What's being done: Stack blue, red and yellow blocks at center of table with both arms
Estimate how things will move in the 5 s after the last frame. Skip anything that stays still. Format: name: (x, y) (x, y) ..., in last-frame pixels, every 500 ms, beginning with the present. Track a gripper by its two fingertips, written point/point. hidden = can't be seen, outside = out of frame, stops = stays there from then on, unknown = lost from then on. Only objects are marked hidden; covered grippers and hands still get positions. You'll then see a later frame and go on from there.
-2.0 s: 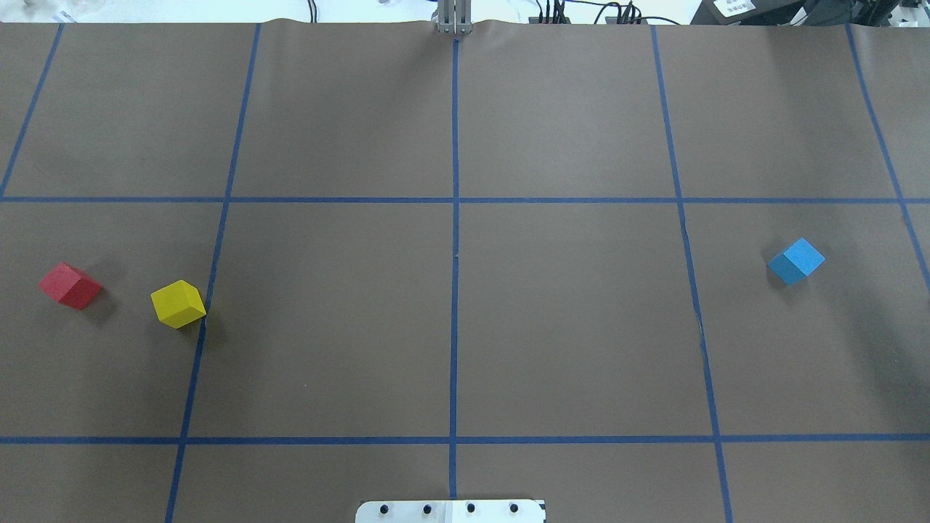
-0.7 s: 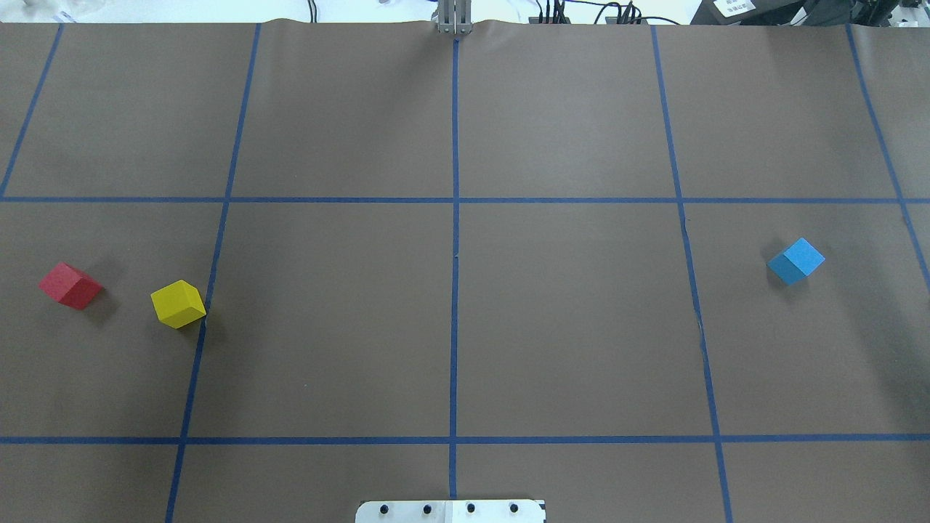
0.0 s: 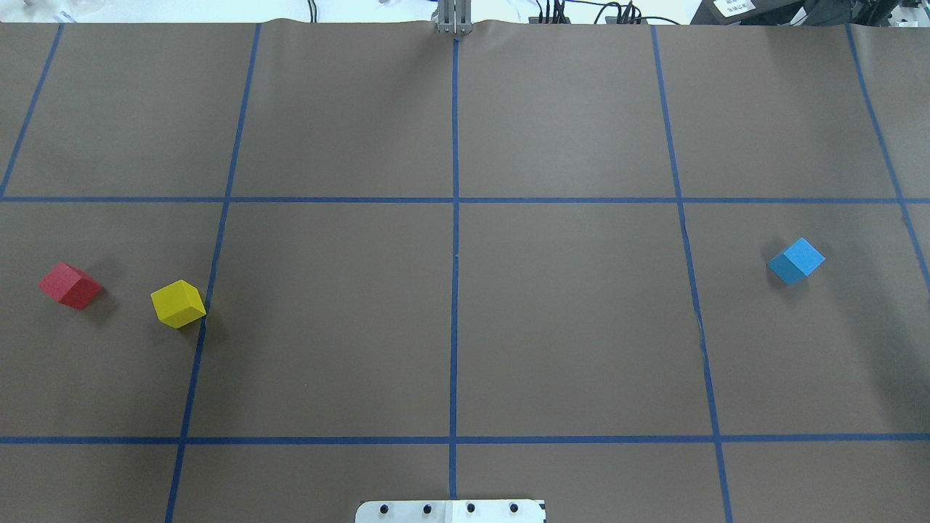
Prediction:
blue block: (796, 261) (796, 261) (796, 261) (796, 261) (795, 261) (796, 261) (762, 241) (617, 243) (506, 253) (477, 259) (459, 265)
robot's right gripper: outside outside (829, 236)/(871, 212) (782, 268)/(817, 242) (780, 269)/(812, 243) (784, 266)/(810, 245) (758, 247)/(779, 233) (597, 241)/(624, 235) (467, 247)/(496, 247) (452, 254)/(482, 256) (443, 260)/(472, 262)

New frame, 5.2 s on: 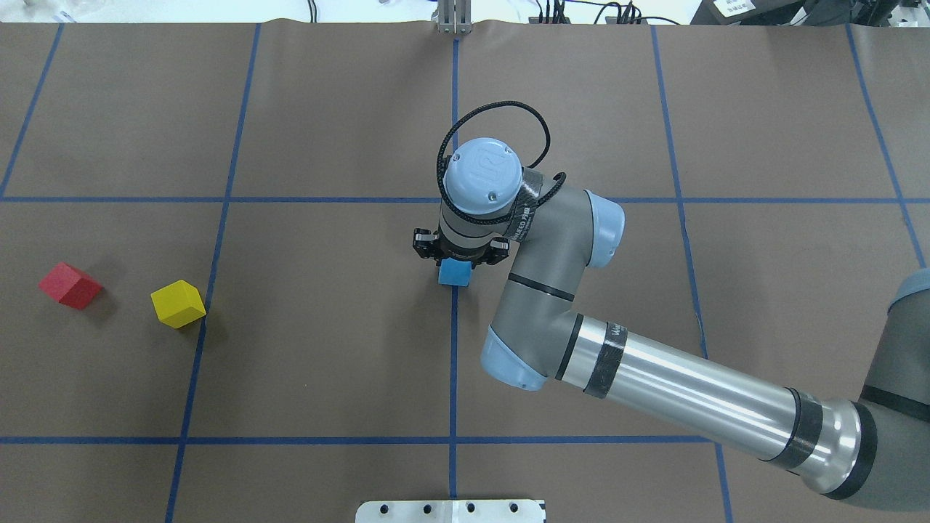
red block: (71, 286) (71, 286) (71, 286) (71, 286) (71, 286) (71, 286) (72, 286) (91, 277) (123, 260) (265, 246) (417, 232)
robot's left gripper: outside outside outside outside/(27, 257) (11, 247)/(55, 273) (42, 253)/(79, 286) (43, 258)/(79, 290) (57, 269)/(82, 291) (109, 258)/(131, 270) (254, 226)/(287, 227) (405, 229)/(438, 229)
robot's right gripper: (443, 261)/(472, 264) (439, 262)/(477, 263) (456, 236)/(510, 241) (579, 210)/(635, 218) (620, 219)/(674, 224) (625, 222)/(680, 226) (626, 222)/(680, 226) (626, 223)/(680, 227) (659, 219)/(713, 220) (746, 208)/(799, 201) (780, 206)/(832, 197)

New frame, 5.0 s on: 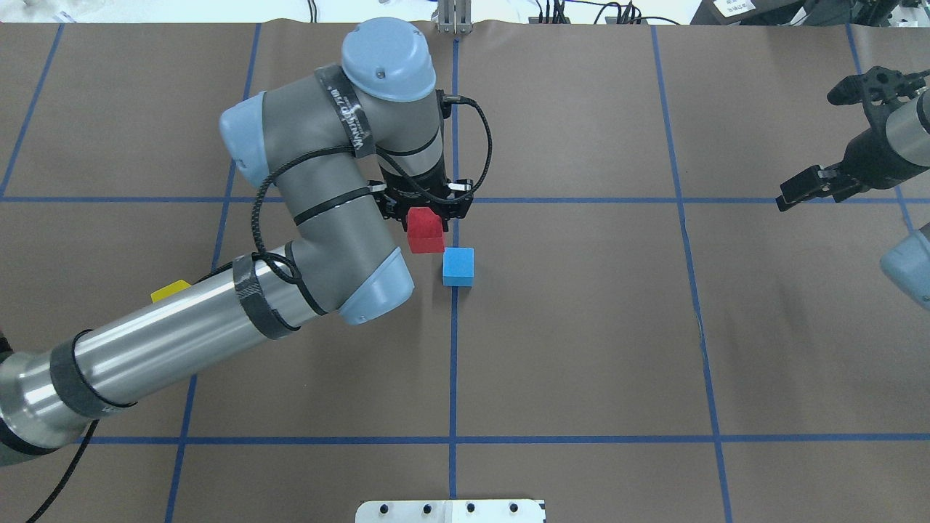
red block: (424, 231) (452, 249) (455, 251) stops
robot's left gripper: (408, 229)/(441, 229) (439, 245)/(471, 246) (440, 246)/(472, 248) (442, 248)/(474, 250) (443, 248)/(475, 250) (445, 250)/(476, 253) (443, 250)/(478, 253) (438, 246)/(483, 250) (357, 256)/(417, 261) (216, 293)/(277, 302) (147, 325)/(209, 324)

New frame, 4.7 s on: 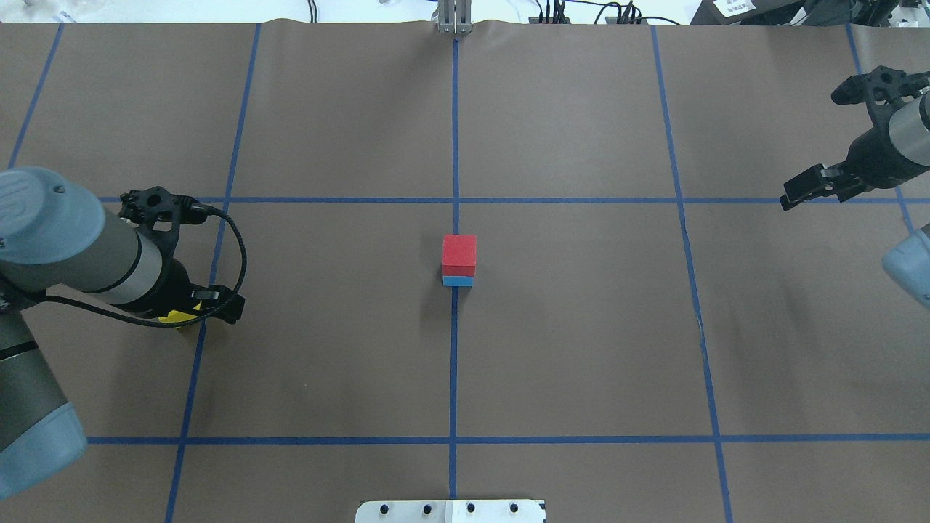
yellow block: (179, 304) (179, 304) (179, 304) (179, 304) (180, 304) (177, 297) (256, 240) (353, 234) (409, 225) (444, 216) (449, 226)
robot's left gripper: (169, 312)/(231, 318) (137, 323)/(199, 316) (143, 317)/(202, 297) (153, 314)/(209, 293) (156, 315)/(209, 294) (166, 305)/(198, 291) (241, 246)/(274, 231) (340, 238)/(375, 232) (397, 227)/(433, 226) (428, 218)/(464, 220) (436, 237)/(472, 240)
robot's right gripper: (785, 205)/(837, 197) (786, 206)/(838, 199) (786, 206)/(839, 199) (787, 207)/(840, 200) (787, 206)/(839, 199) (786, 206)/(839, 199) (786, 206)/(838, 199) (789, 207)/(842, 199) (799, 214)/(853, 207) stops

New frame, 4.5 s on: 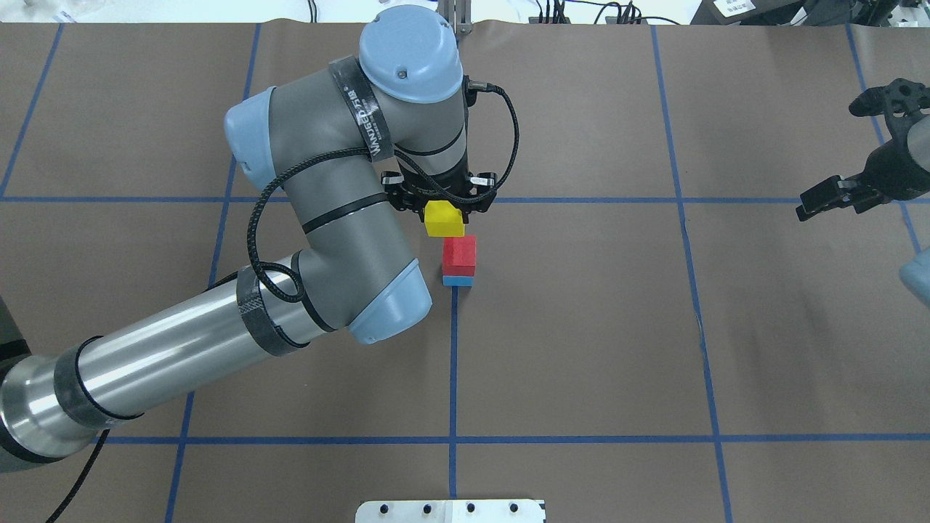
yellow block: (443, 215) (448, 225) (454, 235) (459, 245) stops
robot's left gripper: (428, 218)/(463, 219) (436, 236)/(472, 239) (440, 247)/(476, 251) (444, 247)/(479, 251) (442, 247)/(477, 251) (442, 246)/(477, 250) (443, 246)/(478, 250) (443, 246)/(478, 250) (443, 246)/(477, 249) (444, 245)/(479, 249) (432, 240)/(492, 247)

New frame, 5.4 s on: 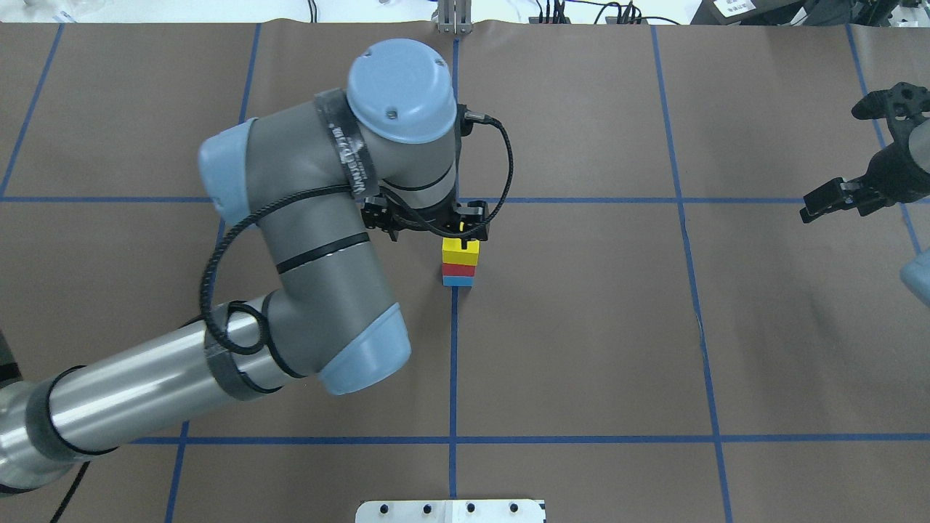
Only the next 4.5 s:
robot's left gripper: (391, 234)/(455, 242) (187, 200)/(249, 220) outside/(4, 185) outside outside outside outside stops
robot's right gripper: (806, 217)/(860, 211) (836, 217)/(890, 210) (883, 208)/outside outside outside outside stops

